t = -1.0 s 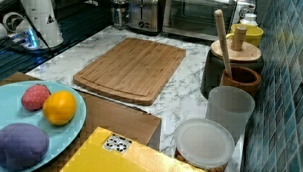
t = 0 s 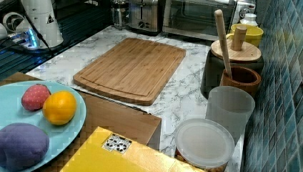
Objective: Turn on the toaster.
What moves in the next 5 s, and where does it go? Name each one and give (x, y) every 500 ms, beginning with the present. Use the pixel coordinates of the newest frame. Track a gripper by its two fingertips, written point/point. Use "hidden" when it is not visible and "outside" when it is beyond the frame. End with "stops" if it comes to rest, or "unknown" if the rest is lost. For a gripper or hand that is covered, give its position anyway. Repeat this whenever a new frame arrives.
black toaster lever: (141, 5) (141, 5) (141, 5) (141, 5) (141, 5) (141, 5) (141, 5) (141, 5) (141, 5) (141, 11) (140, 17)
robot gripper: outside outside outside outside outside outside outside outside (139, 3)/(142, 4) (140, 9)/(143, 10) (141, 15)/(143, 16)

